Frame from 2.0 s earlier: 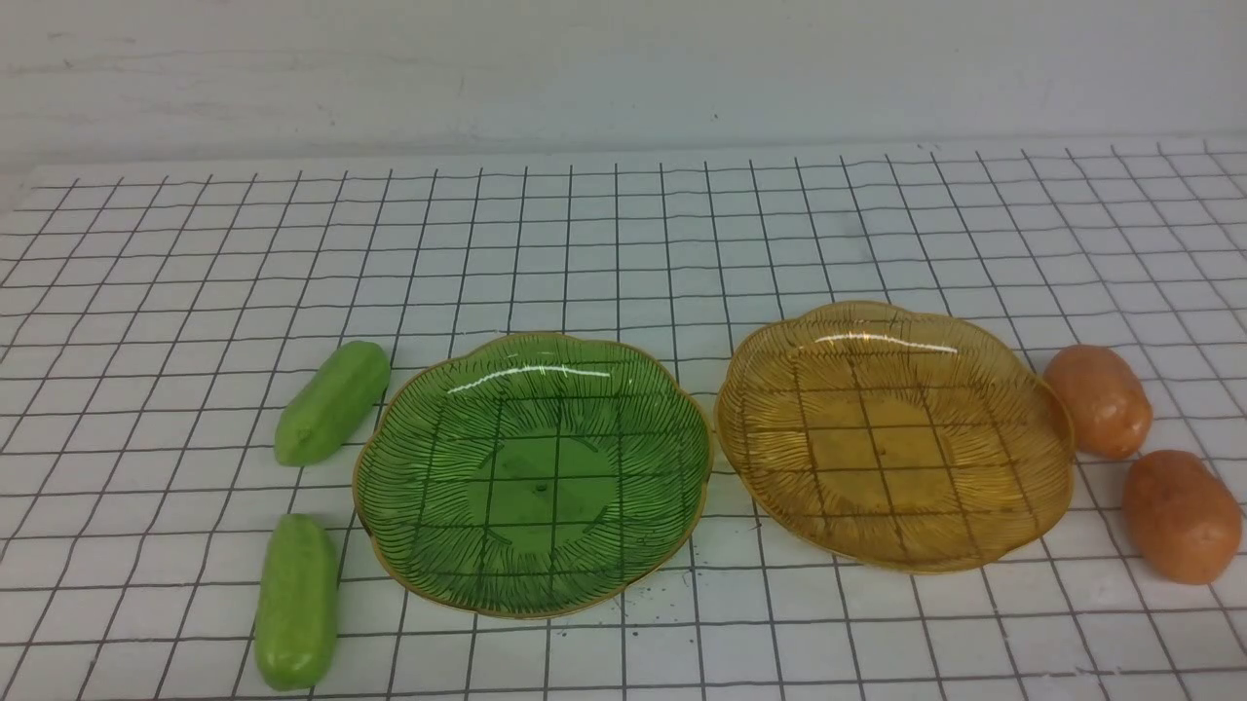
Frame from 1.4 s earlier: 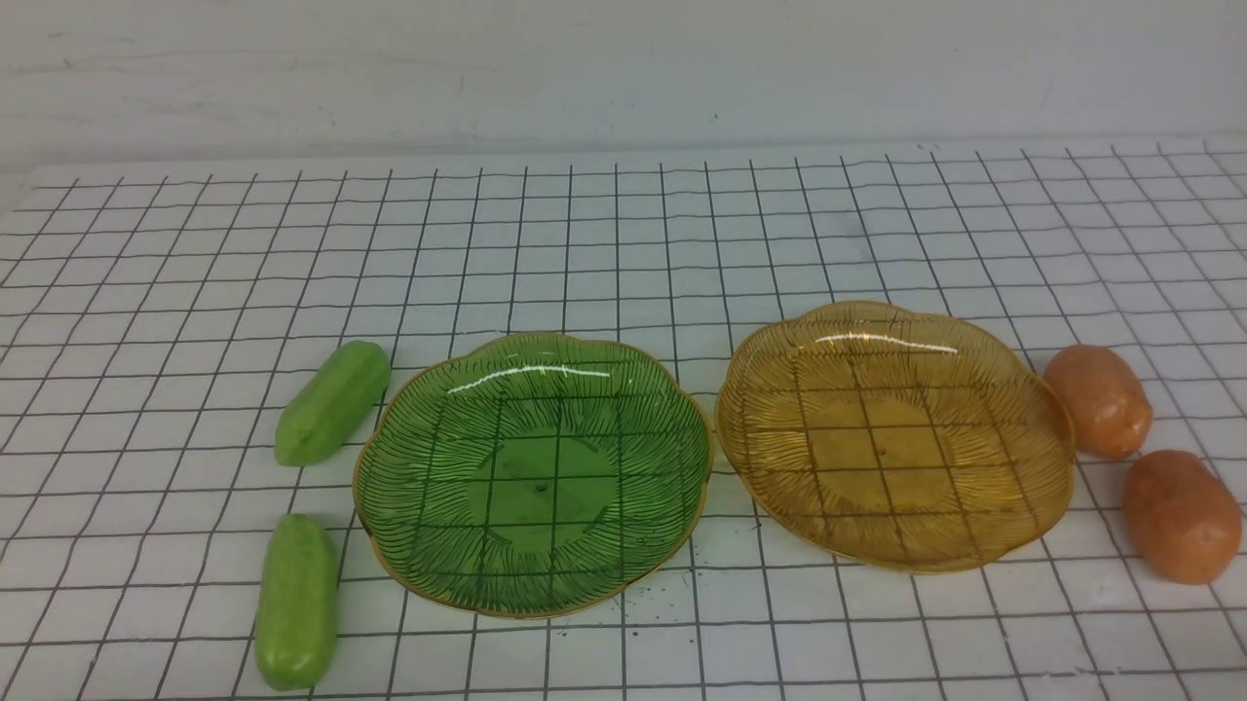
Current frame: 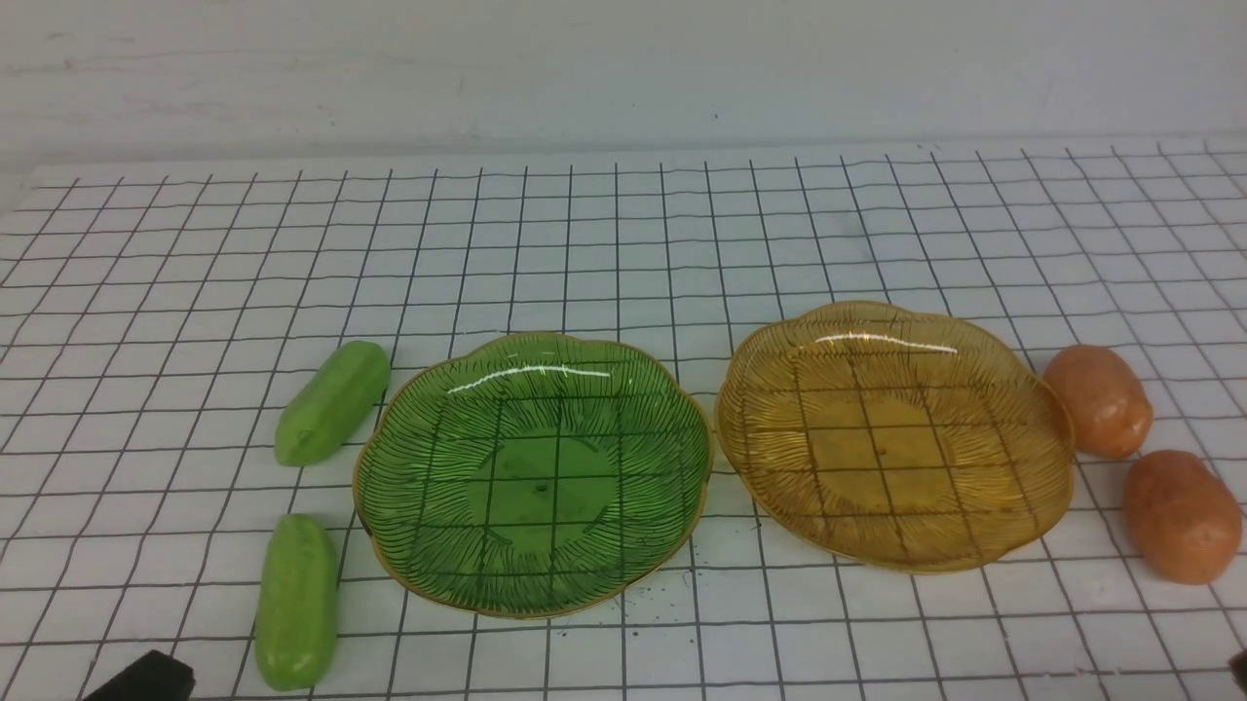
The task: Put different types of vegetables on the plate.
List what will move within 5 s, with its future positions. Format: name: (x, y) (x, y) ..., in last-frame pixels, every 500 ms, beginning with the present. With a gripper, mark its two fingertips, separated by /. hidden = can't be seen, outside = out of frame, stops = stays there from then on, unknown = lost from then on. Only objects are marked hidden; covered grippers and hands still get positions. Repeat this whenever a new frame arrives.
brown potato: (1181, 516) (1181, 516) (1181, 516) (1181, 516) (1185, 507) (1231, 454) (1050, 364) (978, 461) (929, 484) (947, 466) (958, 457)
brown potato: (1097, 401) (1097, 401) (1097, 401) (1097, 401) (1097, 401) (1097, 401) (1097, 401) hidden (1097, 401) (1103, 390) (1132, 332)
robot's left gripper: (173, 677)/(173, 677) (44, 522)/(44, 522) (340, 636)/(340, 636) (361, 609)/(362, 609) (361, 609)/(362, 609) (361, 609)/(362, 609) (362, 620)/(362, 620) stops
robot's right gripper: outside outside (1211, 533)/(1213, 534) (1203, 499)/outside (1161, 538)/outside (1205, 500)/outside (1018, 413)/(1100, 422) (952, 452)/(1052, 454) (1048, 351)/(1159, 348) (1081, 371)/(1173, 378) (1079, 387)/(1152, 392)

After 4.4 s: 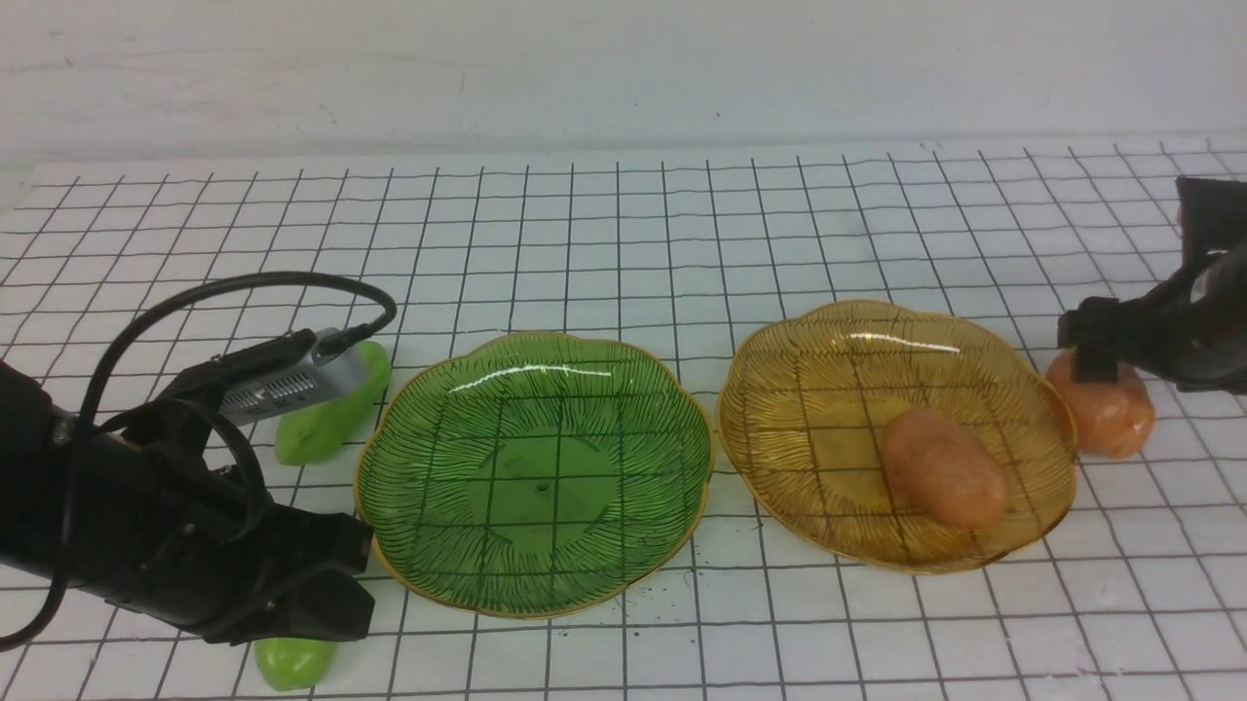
green cucumber: (296, 602) (296, 602) (296, 602) (296, 602) (296, 602) (296, 602) (296, 602) (298, 597) (393, 510) (492, 460) (471, 502)
brown potato: (945, 467) (956, 459) (964, 452) (964, 454) (964, 455) (972, 449) stops
brown potato: (1097, 401) (1126, 344) (1125, 313) (1001, 389) (876, 466) (870, 458) stops
robot's left gripper: (361, 620)/(362, 620) (361, 620)/(362, 620) (361, 619)/(361, 619) (360, 613)/(360, 613) (360, 612)/(360, 612) (262, 592)/(298, 590) (247, 639)/(305, 630) (268, 650)/(319, 640) (229, 509)/(283, 506) (470, 495)/(518, 499) (417, 386)/(503, 398)
robot's right gripper: (1086, 371)/(1180, 378) (1075, 387)/(1153, 393) (1132, 253)/(1213, 265) (901, 340)/(970, 333) (864, 403)/(955, 389) (987, 416)/(1020, 407) (1056, 410)/(1056, 410) (1074, 474)/(1074, 474) stops

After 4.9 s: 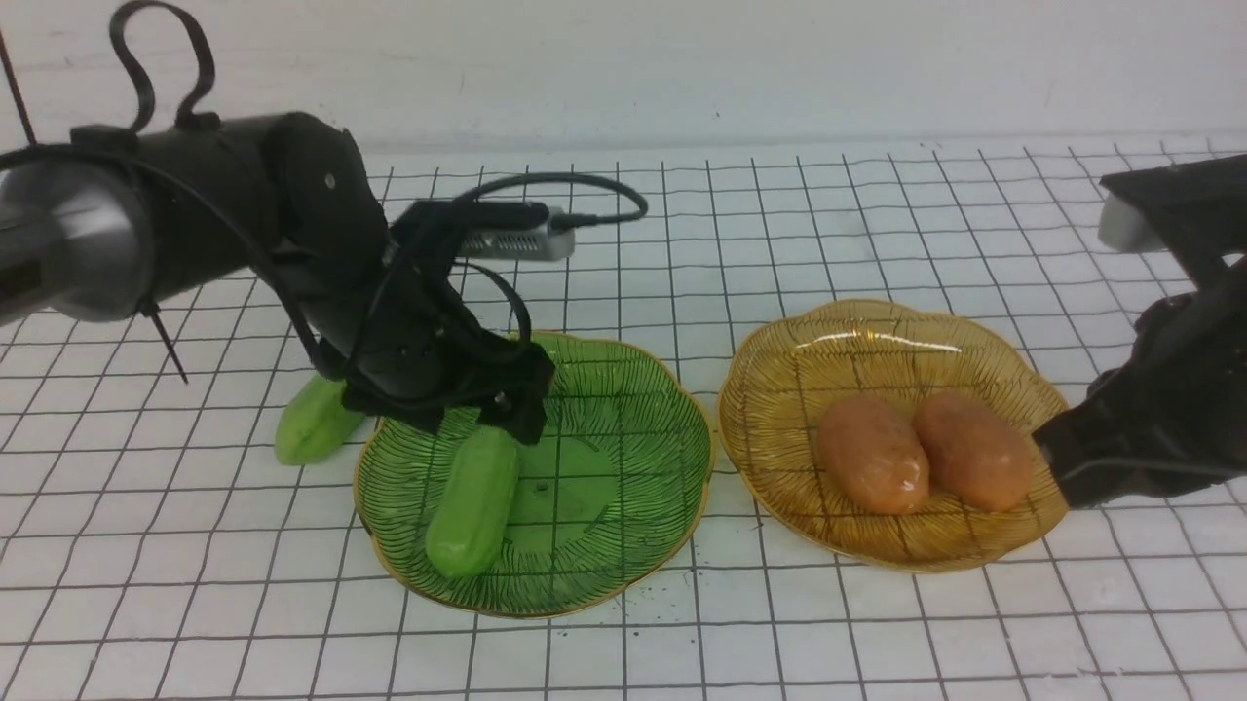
green cucumber: (333, 403) (333, 403) (392, 402) (451, 402) (511, 410) (573, 457) (635, 504) stops
robot's left gripper: (441, 414)/(527, 425) (282, 356)/(358, 362) (310, 438)/(357, 440) (364, 377)/(416, 373) (475, 461)/(541, 466) (449, 486)/(533, 492) (443, 474)/(527, 481) (464, 474)/(500, 479) (475, 476)/(476, 476) stops
robot's right gripper: (1070, 483)/(1070, 483) (1070, 482)/(1070, 482) (1069, 480)/(1069, 480) (1069, 482)/(1069, 482) (1066, 483)/(1066, 483) (1060, 486)/(1060, 486) outside outside outside outside outside

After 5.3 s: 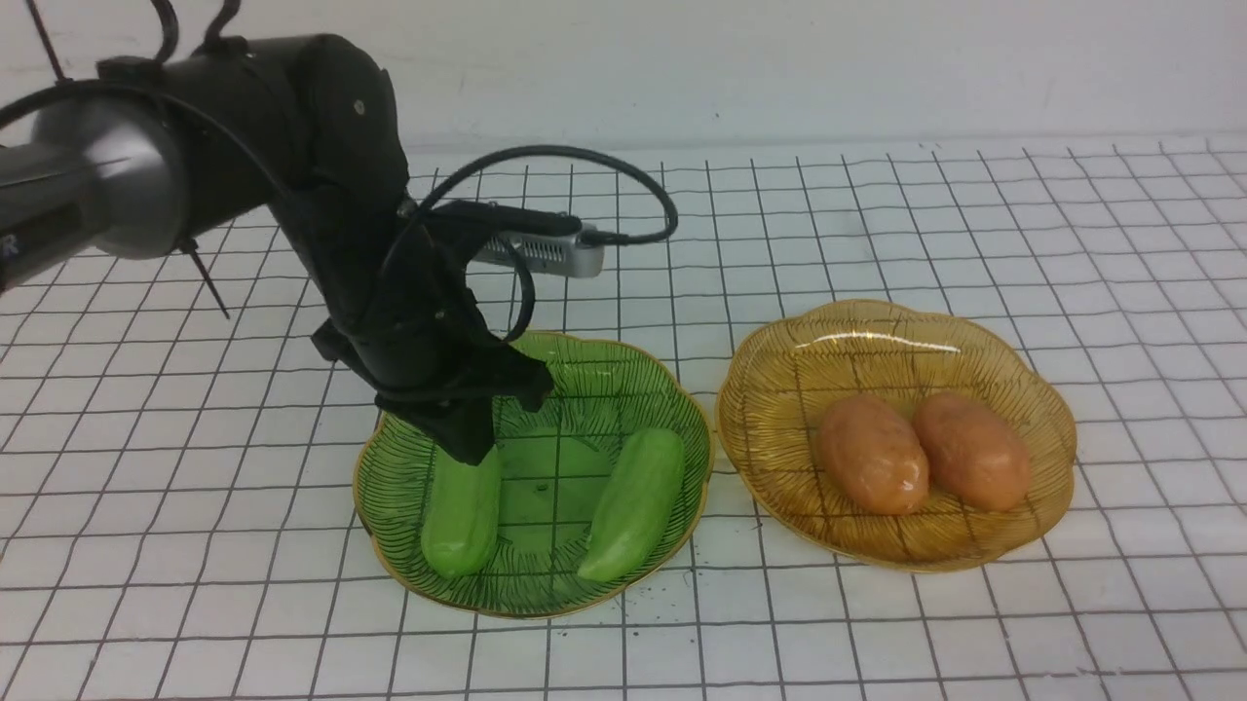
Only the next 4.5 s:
robot's left gripper: (477, 457)/(477, 457) (388, 277)/(388, 277) (42, 370)/(42, 370) (157, 486)/(157, 486) (194, 538)/(194, 538) (135, 652)/(135, 652) outside outside stops

